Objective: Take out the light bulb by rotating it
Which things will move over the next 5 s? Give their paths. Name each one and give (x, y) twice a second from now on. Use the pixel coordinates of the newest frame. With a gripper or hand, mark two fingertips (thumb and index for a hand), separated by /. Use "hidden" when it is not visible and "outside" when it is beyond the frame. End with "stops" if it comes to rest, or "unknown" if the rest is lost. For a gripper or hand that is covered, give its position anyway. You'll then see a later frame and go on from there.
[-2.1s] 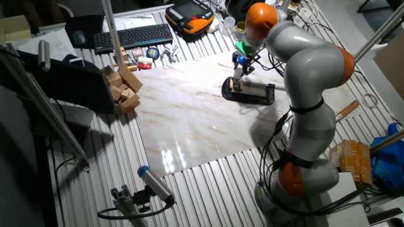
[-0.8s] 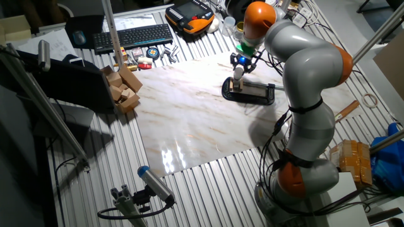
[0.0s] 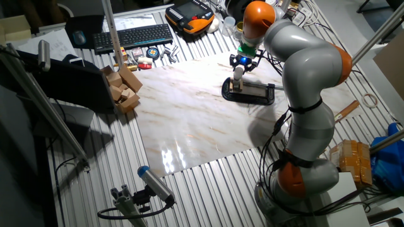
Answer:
white light bulb: (238, 74) (238, 73) (238, 73) (236, 69) (233, 67) (227, 69) (223, 72) (221, 74) (219, 75) (218, 76) (215, 84)
gripper: (234, 71)/(241, 73) (234, 71)/(242, 73) (233, 70)/(242, 71) (232, 67)/(240, 69) (228, 65)/(236, 68) (221, 67)/(229, 71) (219, 70)/(226, 74) (217, 71)/(224, 76) (216, 72)/(223, 77) stops

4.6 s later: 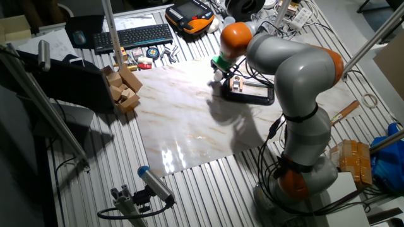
white light bulb: (218, 76) (215, 86) (213, 94) (216, 93) stops
human hand: outside outside outside outside outside outside outside outside outside (153, 11)/(150, 18) (160, 20)/(159, 29)
gripper: (215, 73)/(222, 78) (215, 72)/(221, 78) (215, 70)/(223, 79) (216, 71)/(222, 77) (220, 71)/(222, 73) (225, 69)/(225, 69) (229, 68)/(229, 68) (232, 69)/(232, 69) stops

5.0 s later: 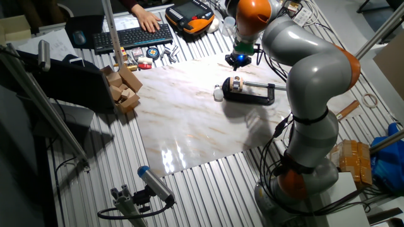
human hand: (160, 20)/(159, 29) (161, 20)/(159, 29) (161, 20)/(160, 29) (160, 20)/(159, 30) (159, 20)/(157, 30) (156, 18)/(155, 25) (139, 20)/(134, 25) (119, 23)/(110, 26) (102, 25)/(90, 27) (95, 29)/(85, 32) (88, 33)/(82, 35)

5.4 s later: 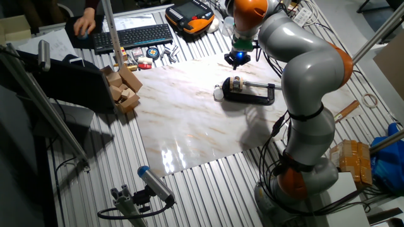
gripper: (234, 69)/(234, 69) (234, 68)/(234, 68) (233, 68)/(233, 68) (232, 69)/(232, 69) (232, 70)/(232, 70) (233, 72)/(233, 72) (232, 74)/(232, 74) (232, 74)/(232, 74) (232, 73)/(232, 73) (235, 76)/(235, 76) (236, 81)/(236, 81)

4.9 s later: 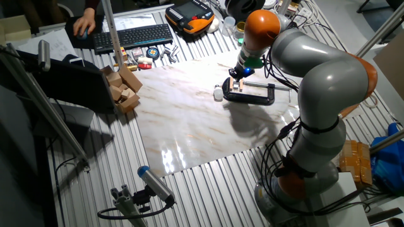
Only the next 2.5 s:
human hand: (88, 33)/(81, 35) (88, 33)/(81, 35) (96, 30)/(90, 34) (134, 19)/(130, 28) (160, 21)/(160, 30) (161, 20)/(160, 30)

